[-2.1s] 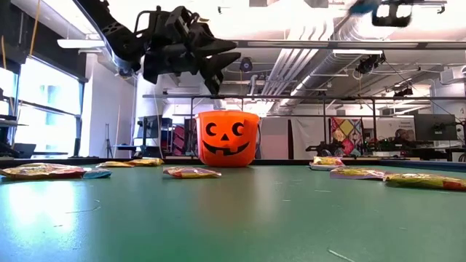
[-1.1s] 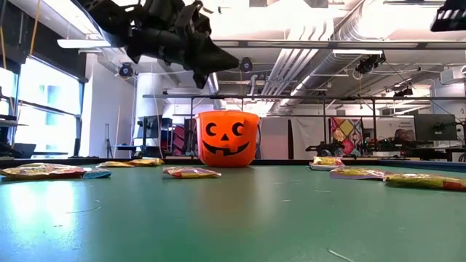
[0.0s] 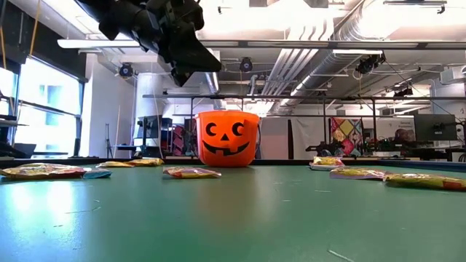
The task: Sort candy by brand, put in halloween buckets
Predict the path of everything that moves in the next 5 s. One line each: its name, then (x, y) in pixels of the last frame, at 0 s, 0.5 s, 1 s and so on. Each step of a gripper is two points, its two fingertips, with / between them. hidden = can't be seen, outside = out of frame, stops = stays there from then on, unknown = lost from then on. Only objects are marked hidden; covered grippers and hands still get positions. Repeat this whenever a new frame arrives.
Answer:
blue and white candy bar: (92, 173) (92, 173) (92, 173) (92, 173) (92, 173) (97, 170) (113, 160) (184, 110) (272, 42) (281, 28) (291, 14)
yellow and red candy packet: (43, 172) (43, 172) (43, 172) (43, 172) (43, 172) (38, 173) (31, 173) stops
robot's left gripper: (220, 69)/(220, 68) (198, 89)/(198, 88) (156, 103)/(152, 98) (120, 131)/(105, 128) (111, 166)/(94, 168) (107, 181)/(100, 182) (134, 154)/(134, 154) (204, 95)/(204, 95) (275, 27)/(275, 27) outside outside
robot's right gripper: outside outside outside outside outside outside outside (423, 11)/(415, 27) (343, 7)/(346, 21) (303, 0)/(310, 12) outside/(295, 5)

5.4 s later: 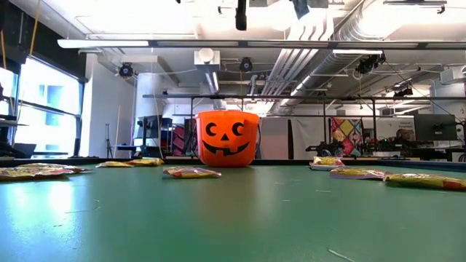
blue and white candy bar: (299, 2) (310, 0) hidden hidden hidden hidden hidden hidden hidden hidden hidden
robot's left gripper: outside outside outside outside outside outside outside outside outside outside (285, 5)/outside
robot's right gripper: outside outside outside outside outside outside outside outside (465, 20)/(455, 37) (364, 106)/(365, 110) (316, 146)/(326, 149)

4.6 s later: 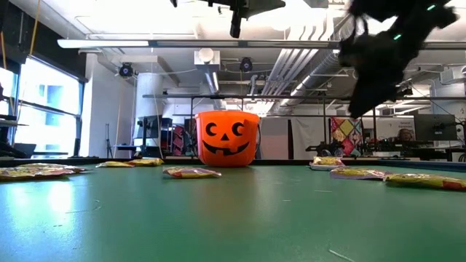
robot's left gripper: (285, 2)/outside (284, 7)/(287, 1) (283, 14)/(285, 7) (282, 15)/(285, 9) (283, 12)/(285, 6) (279, 3)/outside (280, 2)/outside (280, 6)/outside stops
robot's right gripper: (350, 115)/(353, 119) (313, 154)/(323, 157) (308, 173)/(316, 174) (307, 163)/(308, 163) (305, 137)/(305, 137) (321, 80)/(321, 80) (318, 115)/(331, 120) (316, 164)/(331, 166) (318, 169)/(322, 170) (329, 161)/(329, 161) (310, 159)/(317, 160)

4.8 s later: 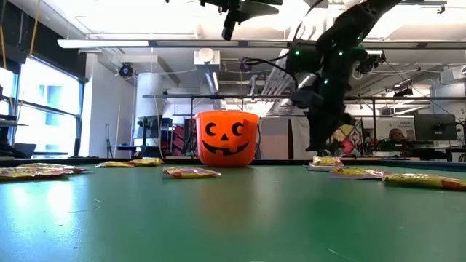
blue and white candy bar: (322, 168) (321, 168) (320, 168) (315, 171) (315, 171) (315, 171) (321, 160) (348, 114) (378, 65) hidden hidden
robot's right gripper: (314, 150)/(315, 150) (303, 169)/(317, 169) (306, 175)/(308, 176) (314, 161)/(314, 161) (316, 158)/(319, 162) (321, 172)/(322, 174) (329, 167)/(329, 167) (339, 99)/(339, 99) (420, 4)/(420, 4) outside outside

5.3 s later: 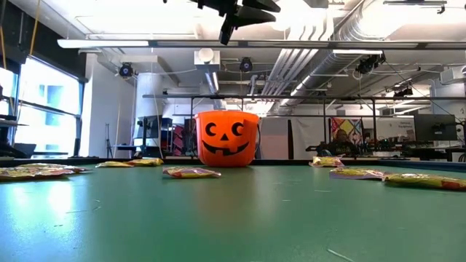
yellow and red candy packet: hidden hidden hidden hidden hidden hidden hidden hidden hidden (304, 58) (280, 33)
robot's left gripper: (277, 17)/(279, 11) (275, 21)/(278, 15) (275, 22)/(275, 22) (276, 17)/(276, 17) (278, 10)/(278, 10) (277, 15)/(277, 15) (273, 25)/(273, 25) (268, 34)/(268, 34) (261, 26)/(261, 26) (264, 23)/(266, 15) (260, 30)/(263, 11)
robot's right gripper: outside outside outside outside outside outside outside outside (401, 109)/(401, 109) (316, 44)/(316, 44) (290, 17)/(290, 17)

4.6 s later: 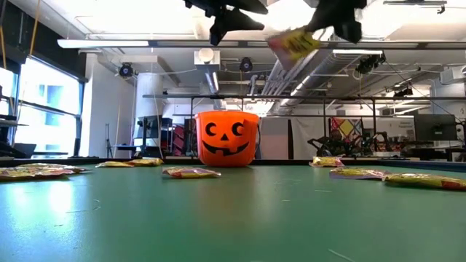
yellow and red candy packet: (293, 46) (277, 30) (275, 26) (230, 7) hidden hidden hidden hidden hidden hidden hidden
robot's left gripper: (263, 26)/(267, 15) (258, 34)/(261, 14) (257, 29)/(257, 27) (215, 8)/(215, 8) outside outside outside outside outside outside outside
robot's right gripper: (307, 34)/(307, 34) (288, 16)/(288, 16) (284, 11)/(284, 11) (290, 22)/(293, 33) (289, 32)/(293, 43) (288, 34)/(293, 45) (289, 35)/(294, 46) (290, 37)/(295, 47) stops

